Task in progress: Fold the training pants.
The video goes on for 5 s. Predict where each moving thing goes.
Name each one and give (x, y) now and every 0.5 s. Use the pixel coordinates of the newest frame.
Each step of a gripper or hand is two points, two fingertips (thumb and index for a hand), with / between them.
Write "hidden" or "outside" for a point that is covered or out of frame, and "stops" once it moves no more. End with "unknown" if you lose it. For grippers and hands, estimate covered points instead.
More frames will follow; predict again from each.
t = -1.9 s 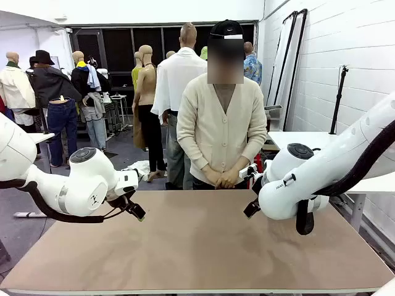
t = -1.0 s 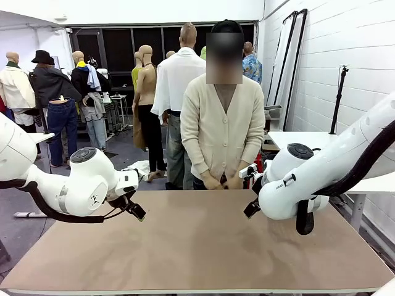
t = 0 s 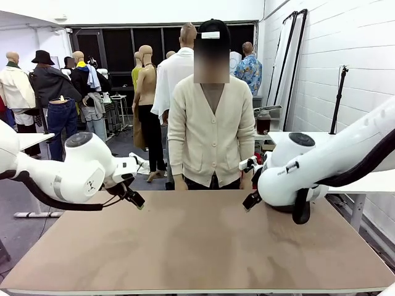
gray training pants: hidden hidden (288, 182) (288, 182) (288, 182) (288, 182) (288, 182) (288, 182) (289, 174) (298, 125) (271, 100)
hand on the left: (186, 190)/(184, 199) (184, 190)/(182, 198) (182, 189)/(180, 198) (185, 189)/(182, 198) (201, 187)/(197, 195) (229, 181)/(226, 188) (258, 176)/(256, 182) (287, 170)/(285, 175) (277, 151)/(279, 153) (285, 90)/(289, 87) outside
hand on the right: (241, 188)/(243, 197) (239, 187)/(241, 195) (238, 186)/(239, 194) (240, 186)/(241, 194) (241, 186)/(243, 194) (241, 185)/(243, 192) (241, 184)/(243, 190) (241, 183)/(243, 189) (246, 181)/(250, 186) (256, 173)/(259, 179) (258, 156)/(262, 165)
robot's left gripper: (141, 209)/(125, 199) (138, 189)/(122, 180) (136, 180)/(119, 170) (131, 172)/(113, 162) (126, 171)/(108, 160) stops
robot's right gripper: (263, 201)/(246, 211) (268, 181)/(251, 190) (273, 165)/(255, 174) (278, 159)/(260, 169) (281, 158)/(262, 167) stops

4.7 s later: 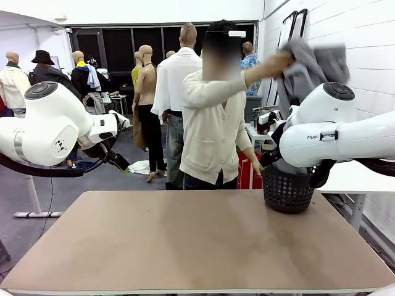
gray training pants: (302, 102) (250, 99) (198, 97) (180, 114) (212, 159) (212, 176) (212, 180) (209, 186) (208, 188) (206, 194) (206, 193)
hand on the left: (290, 62)/(295, 57) outside outside outside (198, 107)/(199, 112) (197, 111)/(195, 117) (188, 114)/(186, 120) (179, 121)/(175, 127) (176, 125)/(172, 130) (178, 136)/(174, 142) (180, 136)/(176, 141)
hand on the right: (260, 169)/(263, 176) (256, 147)/(261, 157) (252, 125)/(260, 137) (240, 115)/(245, 126) (216, 121)/(211, 129) (225, 124)/(221, 131) (239, 127)/(237, 134) (247, 133)/(246, 141) (246, 134)/(245, 140) (238, 147)/(237, 154) (236, 143)/(236, 148)

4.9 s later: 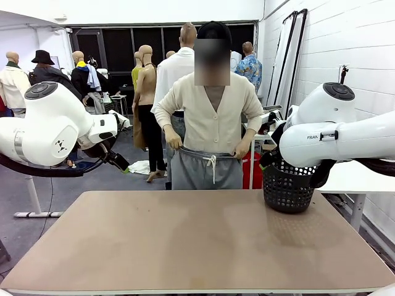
gray training pants: (207, 199) (204, 172) (202, 146) (201, 136) (201, 138) (202, 139) (204, 152) (209, 149) (214, 137) (210, 132) (210, 139)
hand on the left: (181, 144)/(178, 149) (173, 104)/(171, 106) (165, 64)/(164, 63) (162, 50)/(162, 47) (161, 53)/(165, 48) (160, 57)/(167, 50) (191, 74)/(196, 71) (198, 71)/(204, 66) (197, 52)/(203, 47) (197, 35)/(204, 35) (196, 45)/(202, 44)
hand on the right: (235, 152)/(235, 157) (240, 108)/(241, 111) (246, 65)/(246, 65) (247, 49)/(244, 51) (245, 51)/(238, 57) (243, 54)/(232, 63) (218, 74)/(211, 78) (218, 65)/(212, 67) (225, 43)/(219, 44) (231, 39)/(220, 42) (234, 52)/(224, 55)

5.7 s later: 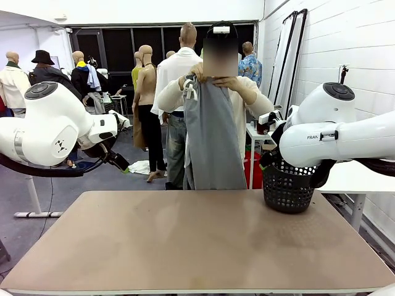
gray training pants: (212, 155) (205, 150) (197, 145) (196, 143) (196, 146) (198, 152) (202, 159) (198, 165) (194, 164) (191, 163) (190, 164)
hand on the left: (197, 76)/(204, 80) (195, 67)/(202, 71) (193, 58)/(199, 62) (191, 54)/(197, 59) (195, 61)/(201, 64) (194, 72)/(200, 76) (186, 89)/(192, 92) (187, 100)/(193, 101) (189, 98)/(194, 102) (191, 97)/(195, 103) (193, 98)/(198, 106)
hand on the right: (223, 77)/(213, 82) (224, 102)/(217, 107) (225, 128)/(222, 133) (223, 140)/(217, 145) (220, 112)/(212, 117) (217, 78)/(208, 84) (214, 86)/(205, 92) (205, 100)/(198, 107) (220, 128)/(217, 135) (235, 156)/(237, 163) (245, 174)/(250, 180)

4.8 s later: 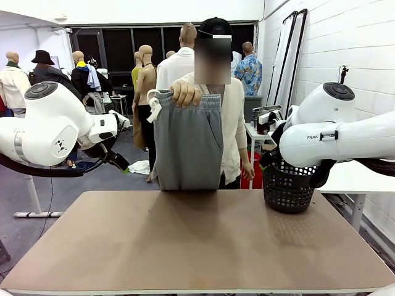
gray training pants: (188, 162) (192, 167) (196, 172) (199, 176) stops
hand on the left: (192, 96)/(196, 104) (195, 102)/(200, 111) (199, 109)/(203, 118) (201, 115)/(206, 123) stops
hand on the right: (244, 173)/(248, 180) (248, 174)/(252, 181) (252, 175)/(256, 181) (255, 176)/(258, 183) (253, 179)/(257, 186) stops
robot's left gripper: (126, 171)/(108, 160) (126, 171)/(108, 160) (126, 171)/(108, 160) (126, 171)/(108, 161) (121, 183)/(110, 168) (124, 182)/(121, 165) (131, 190)/(131, 173) (131, 190)/(131, 173) (134, 189)/(135, 171) (148, 184)/(150, 167) (155, 171)/(156, 152)
robot's right gripper: (281, 158)/(262, 167) (281, 158)/(262, 167) (281, 158)/(262, 167) (281, 158)/(262, 167) (281, 162)/(267, 175) (272, 163)/(266, 180) (260, 161)/(256, 178) (260, 161)/(256, 178) (253, 160)/(250, 176) (248, 154)/(246, 169) (240, 152)/(238, 166)

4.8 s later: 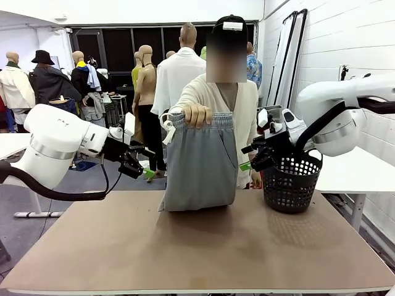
hand on the right: (252, 181)/(257, 188) (252, 181)/(257, 188) (252, 181)/(257, 188) (252, 181)/(257, 187) (262, 158)/(267, 162) (266, 150)/(271, 154) (265, 150)/(270, 155) (263, 151)/(267, 156) (257, 151)/(260, 157) (251, 164)/(253, 171) (248, 183)/(250, 190)
robot's left gripper: (153, 176)/(154, 157) (155, 171)/(156, 152) (156, 172)/(156, 153) (160, 169)/(160, 151) (166, 161)/(164, 145) (171, 157)/(169, 141) (174, 157)/(173, 142) (177, 152)/(177, 138) (179, 148)/(178, 134) (182, 146)/(180, 133) (188, 147)/(186, 135)
robot's right gripper: (243, 152)/(241, 167) (240, 152)/(239, 166) (239, 151)/(238, 165) (236, 146)/(234, 160) (233, 144)/(232, 156) (232, 139)/(231, 151) (230, 138)/(229, 150) (227, 135)/(227, 146) (223, 136)/(224, 147) (220, 136)/(220, 147) (216, 132)/(216, 141)

